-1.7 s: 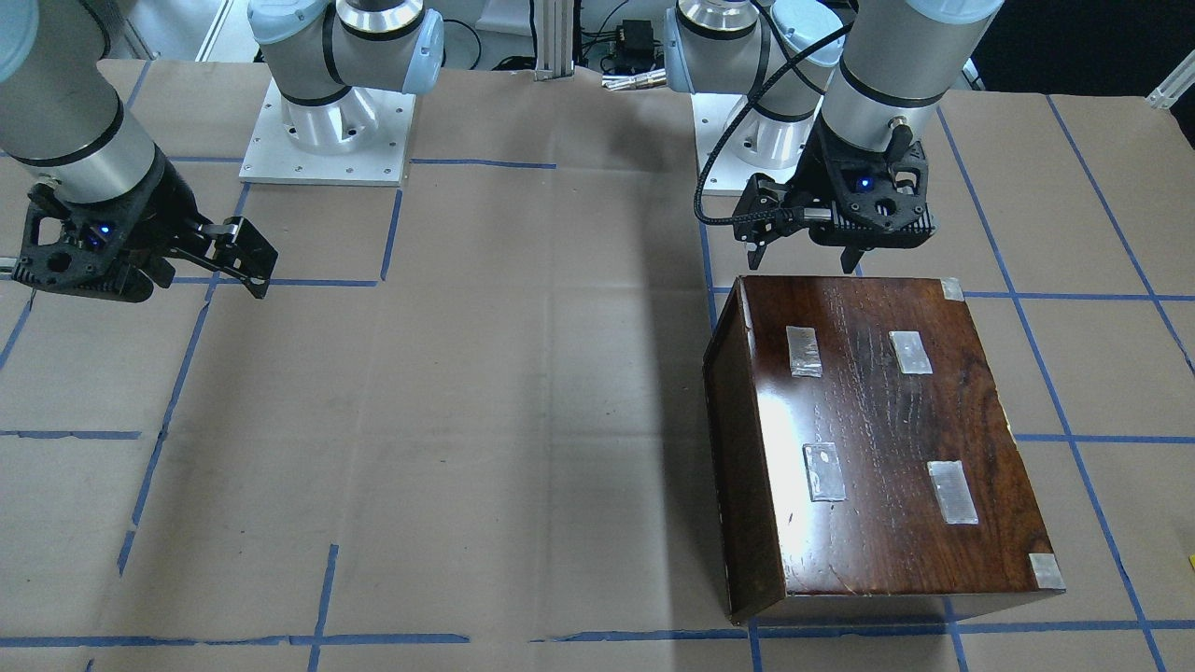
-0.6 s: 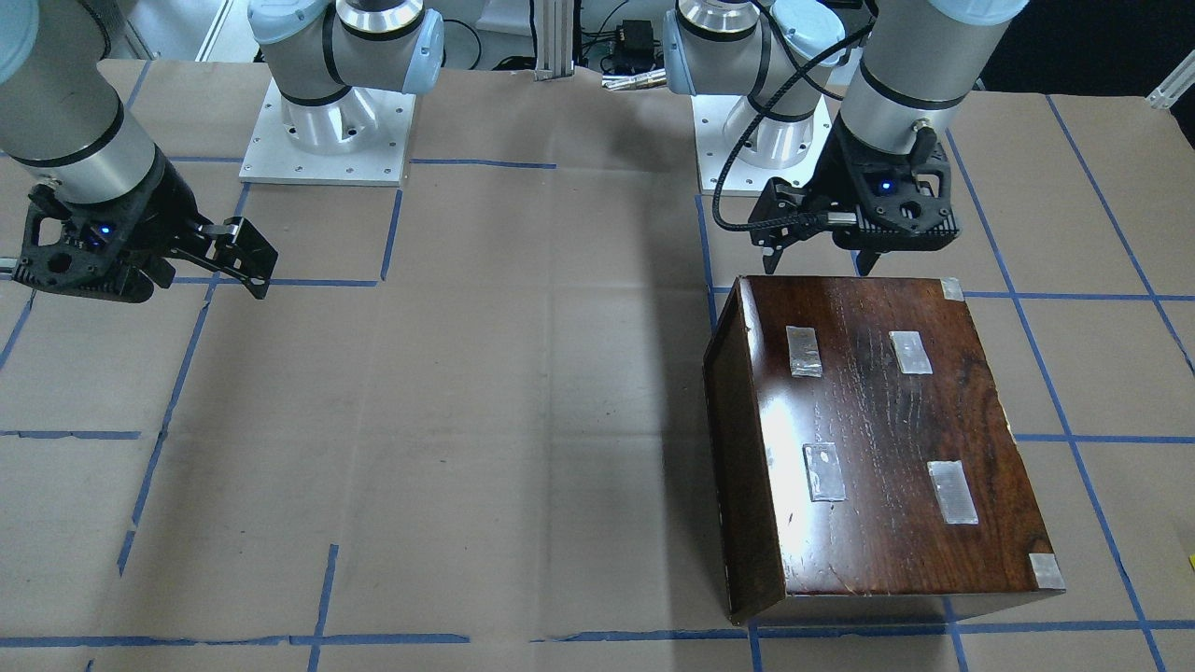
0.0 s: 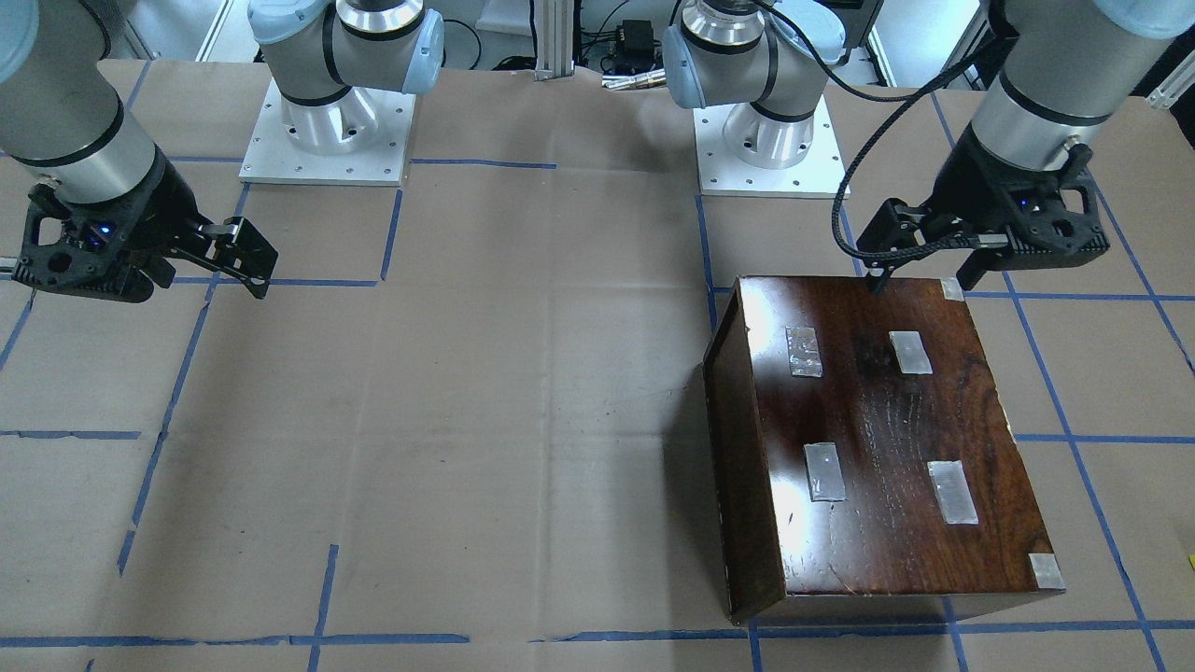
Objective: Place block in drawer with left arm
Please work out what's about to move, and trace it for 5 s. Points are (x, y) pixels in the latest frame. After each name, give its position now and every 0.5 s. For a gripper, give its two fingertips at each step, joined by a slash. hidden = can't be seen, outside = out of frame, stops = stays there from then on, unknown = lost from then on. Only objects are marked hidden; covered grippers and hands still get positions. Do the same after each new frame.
robot's left gripper: (956, 284)/(873, 288) (1042, 308)/(965, 312) (1087, 333)/(1021, 333) (1092, 349)/(1036, 345) (1061, 366)/(1007, 358) (1042, 386)/(990, 375) (1040, 401)/(988, 390) (1036, 420)/(984, 410) (1027, 434)/(977, 424) (1036, 434)/(986, 424) (1057, 435)/(1005, 425)

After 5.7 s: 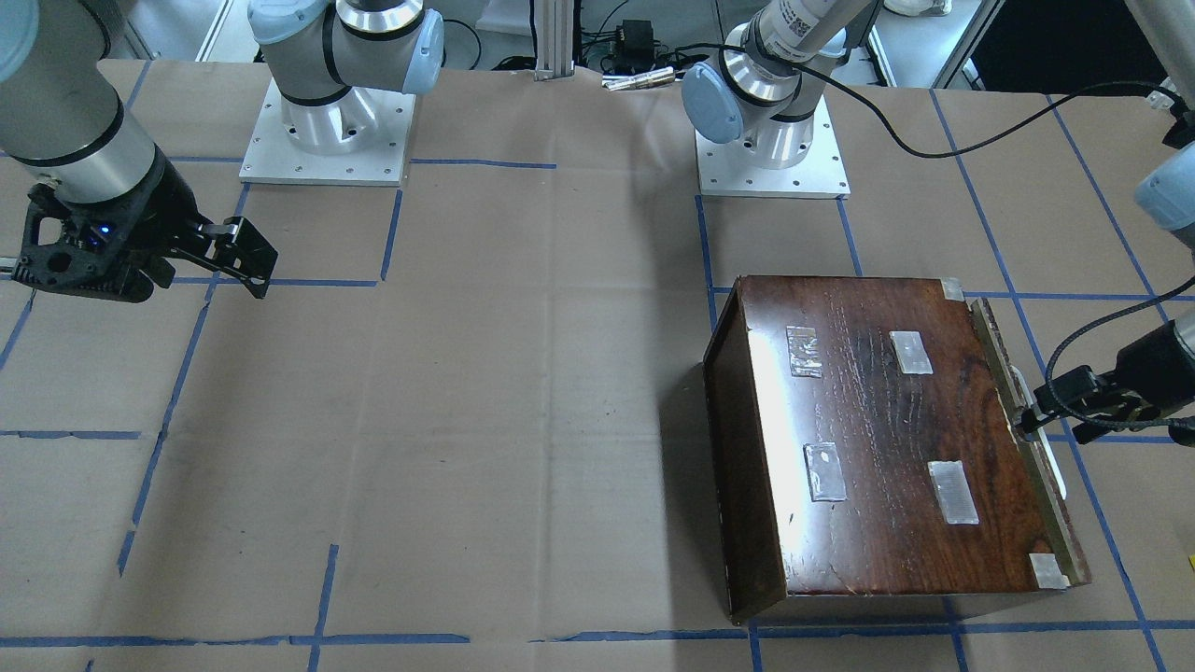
wooden drawer: (928, 441) (956, 441) (981, 441) (1001, 441) stops
robot's left gripper: (1076, 437)/(1025, 427) (1110, 444)/(1059, 435) (1128, 441)/(1078, 434) (1159, 438)/(1106, 434) outside/(1140, 427) outside/(1193, 434) outside outside outside outside outside

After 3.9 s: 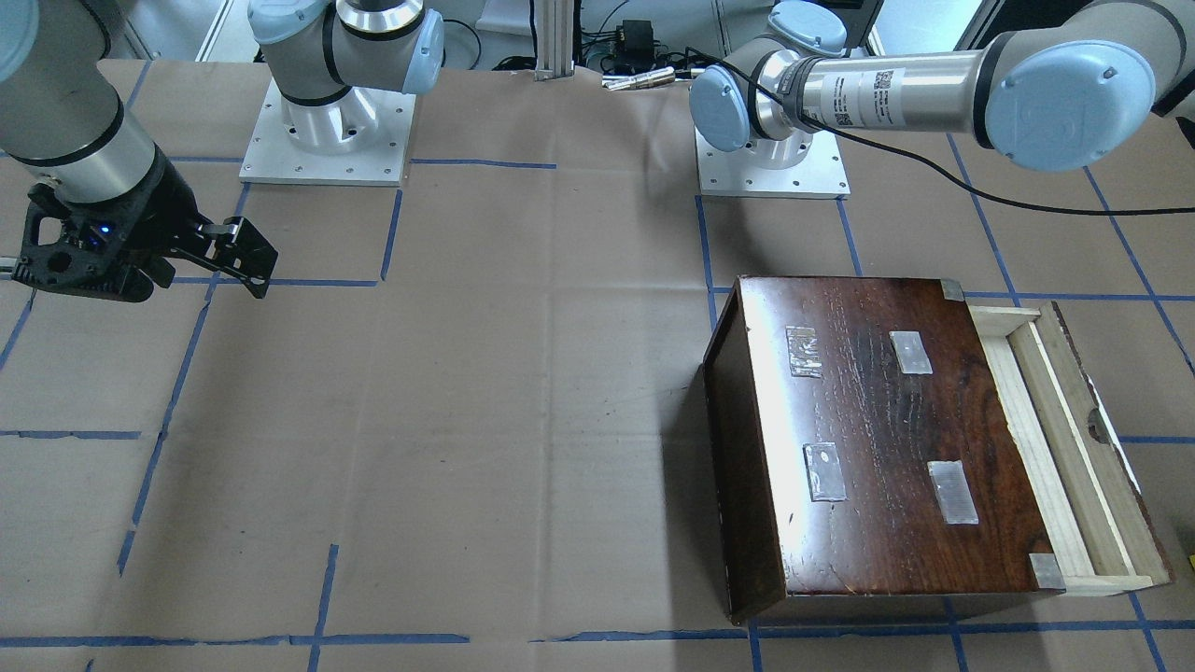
yellow block: (1193, 558) hidden hidden hidden hidden hidden hidden (1112, 374) (1043, 373) (1027, 384) (1020, 388)
robot's left gripper: outside outside outside outside outside outside outside/(1192, 392) (1118, 359)/(1078, 361) (1055, 367)/(1015, 368) (1029, 380)/(990, 381) (1027, 382)/(988, 384)

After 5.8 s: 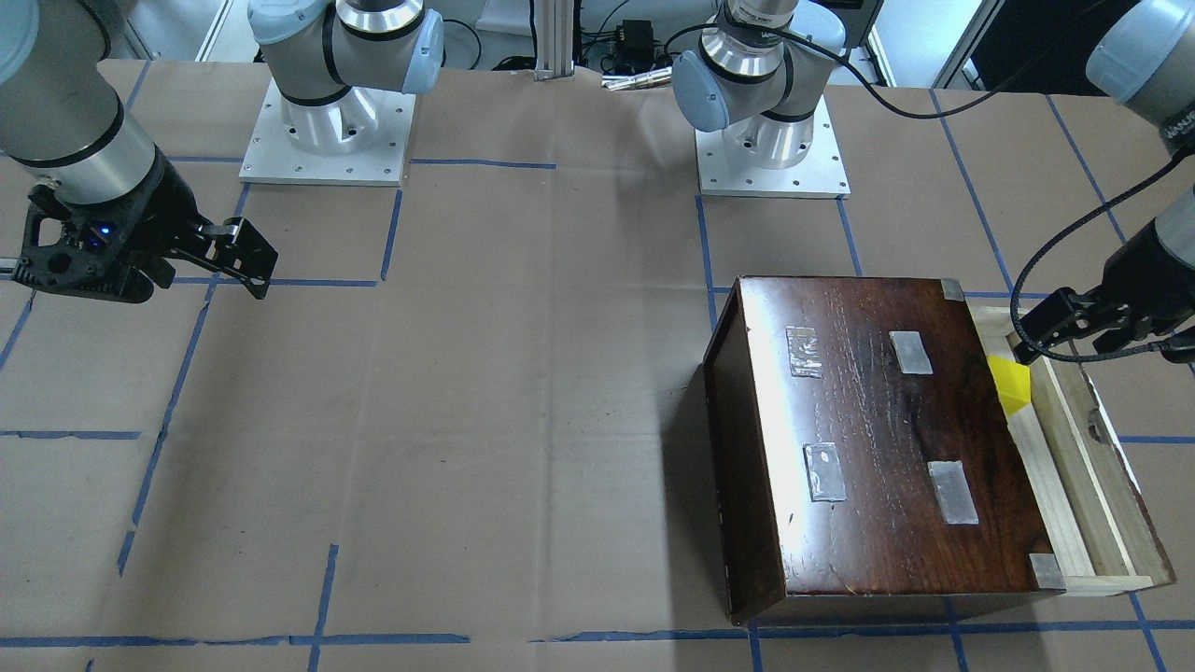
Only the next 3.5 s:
robot's left gripper: (1091, 353)/(1019, 359) (1048, 318)/(974, 331) (931, 274)/(851, 280) (862, 259)/(779, 257) (840, 256)/(756, 251) stops

